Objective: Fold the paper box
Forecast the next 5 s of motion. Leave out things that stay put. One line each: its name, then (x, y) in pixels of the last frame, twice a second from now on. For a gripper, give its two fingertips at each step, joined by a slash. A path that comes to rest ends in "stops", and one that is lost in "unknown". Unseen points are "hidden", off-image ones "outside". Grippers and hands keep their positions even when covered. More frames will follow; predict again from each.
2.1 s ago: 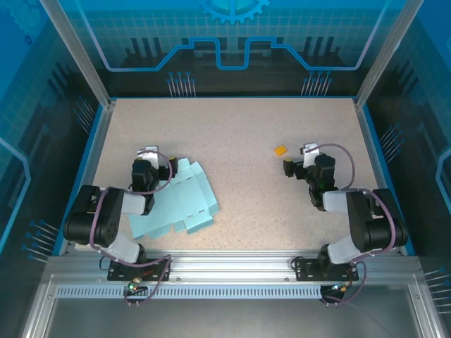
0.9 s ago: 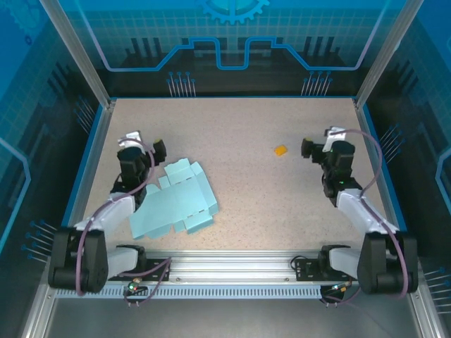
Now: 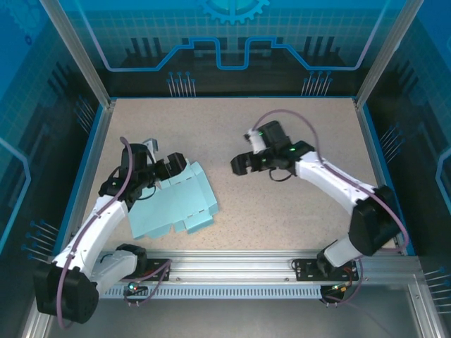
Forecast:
light blue paper box: (174, 201) (174, 201) (176, 198) (197, 182) (220, 165) (218, 170) (215, 175) (218, 179) (219, 180) stops
robot's left gripper: (162, 169)/(183, 160) (162, 174)/(182, 164) (160, 172)/(180, 163) (159, 161)/(179, 156) (171, 135)/(191, 148) (185, 127)/(200, 148) (200, 147)/(203, 157) (203, 152)/(203, 153) (203, 155)/(203, 156) (204, 153)/(205, 154) (204, 151)/(204, 152)
robot's right gripper: (235, 166)/(254, 161) (204, 193)/(215, 189) (204, 189)/(206, 189) (233, 160)/(234, 159) (253, 150)/(254, 150) (250, 151)/(250, 151) (247, 157)/(247, 157) (249, 153)/(249, 153) (246, 150)/(247, 137) (242, 148)/(242, 142) (242, 149)/(242, 143)

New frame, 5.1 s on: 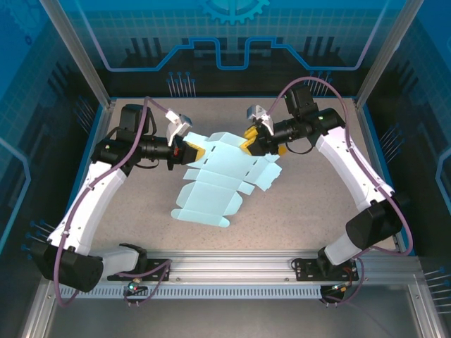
light blue paper box: (221, 177) (222, 179) (222, 180) (220, 182) (221, 182) (221, 182) (224, 180) (239, 172) (246, 176) (248, 178) (247, 180)
robot's left gripper: (204, 151)/(204, 152) (204, 151)/(204, 152) (204, 149)/(204, 149) (203, 147)/(203, 147) (204, 148)/(204, 148) (204, 149)/(205, 149) (193, 138)/(198, 139) (187, 147)/(195, 146) (234, 178)/(242, 180) (246, 182)/(250, 183) (248, 183)/(250, 183)
robot's right gripper: (242, 148)/(242, 142) (242, 146)/(242, 142) (242, 146)/(243, 145) (238, 146)/(239, 145) (240, 147)/(241, 147) (240, 149)/(240, 149) (247, 153)/(247, 152) (263, 154)/(263, 154) (270, 158)/(270, 158) (269, 160)/(270, 160) (267, 161)/(267, 161)

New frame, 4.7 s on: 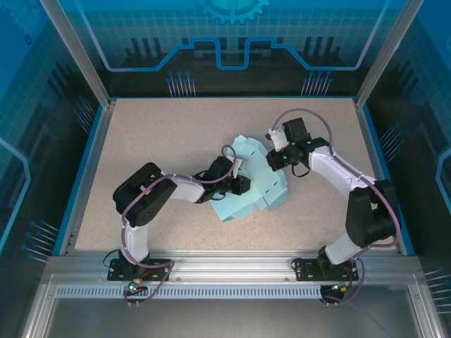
light blue paper box: (248, 179) (245, 181) (242, 183) (241, 183) (241, 183) (242, 181) (243, 178) (239, 177) (238, 176) (238, 176) (243, 180)
robot's left gripper: (247, 183)/(250, 184) (248, 182)/(249, 182) (247, 182)/(249, 182) (246, 182)/(248, 182) (245, 182)/(247, 182) (242, 181)/(246, 182) (231, 175)/(237, 176) (201, 168)/(210, 166) (187, 169)/(198, 167) (185, 170)/(199, 168) (194, 165)/(211, 164)
robot's right gripper: (269, 160)/(270, 160) (260, 164)/(260, 163) (250, 168)/(251, 168) (248, 169)/(249, 169) (248, 169)/(248, 169) (254, 166)/(254, 166) (258, 160)/(259, 159) (254, 155)/(254, 155) (252, 154)/(252, 154) (252, 154)/(252, 154) (257, 155)/(258, 155)

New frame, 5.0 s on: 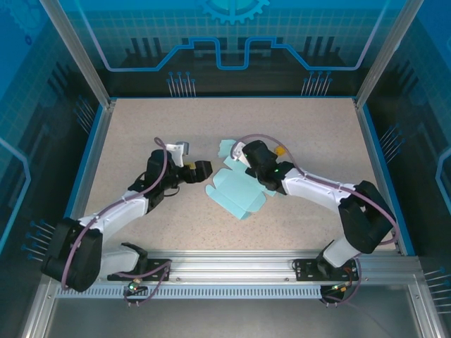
robot's left gripper: (194, 165)/(211, 164) (217, 166)/(231, 170) (219, 162)/(233, 168) (222, 164)/(236, 171) (226, 165)/(238, 171) (228, 171)/(239, 177) (224, 168)/(236, 177) (229, 173)/(240, 184) (222, 170)/(235, 183) (220, 162)/(233, 174) (219, 159)/(234, 169)

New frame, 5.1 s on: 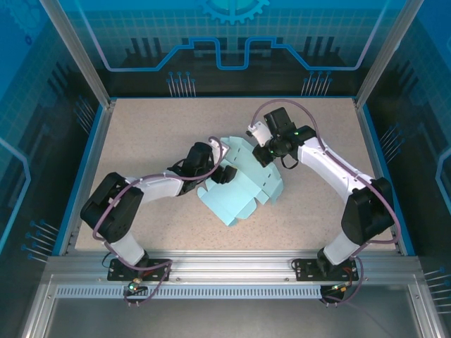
robot's left gripper: (219, 159)/(234, 169) (230, 165)/(239, 172) (234, 170)/(243, 178) (223, 151)/(233, 158) (228, 139)/(238, 143) (227, 136)/(238, 140) (235, 135)/(241, 139) (237, 137)/(244, 141) (224, 144)/(233, 149) (189, 147)/(203, 146) (180, 155)/(194, 151)
robot's right gripper: (257, 154)/(257, 154) (256, 153)/(256, 153) (256, 156)/(257, 156) (256, 154)/(257, 154) (257, 153)/(257, 153) (255, 152)/(255, 151) (255, 145)/(255, 145) (253, 146)/(254, 146) (256, 150)/(257, 149) (249, 152)/(249, 151) (240, 149)/(240, 148)

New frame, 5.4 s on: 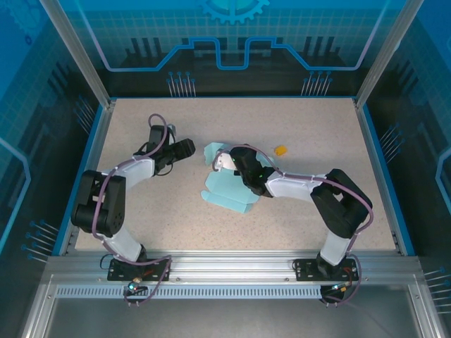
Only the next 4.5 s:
light blue paper box: (236, 177) (237, 178) (239, 179) (241, 180) (241, 180) (241, 179) (242, 179) (242, 179) (244, 181) (245, 182)
robot's left gripper: (177, 152)/(191, 147) (188, 155)/(199, 151) (203, 154)/(213, 154) (212, 159)/(221, 161) (217, 160)/(225, 163) (221, 159)/(229, 162) (221, 156)/(230, 160) (222, 159)/(230, 163) (224, 165)/(231, 170) (225, 166)/(231, 171)
robot's right gripper: (240, 150)/(240, 150) (242, 151)/(242, 151) (242, 151)/(242, 151) (245, 152)/(246, 151) (247, 152)/(247, 152) (248, 151)/(248, 151) (249, 150)/(249, 150) (248, 151)/(248, 151) (248, 155)/(248, 154) (250, 154)/(250, 154)

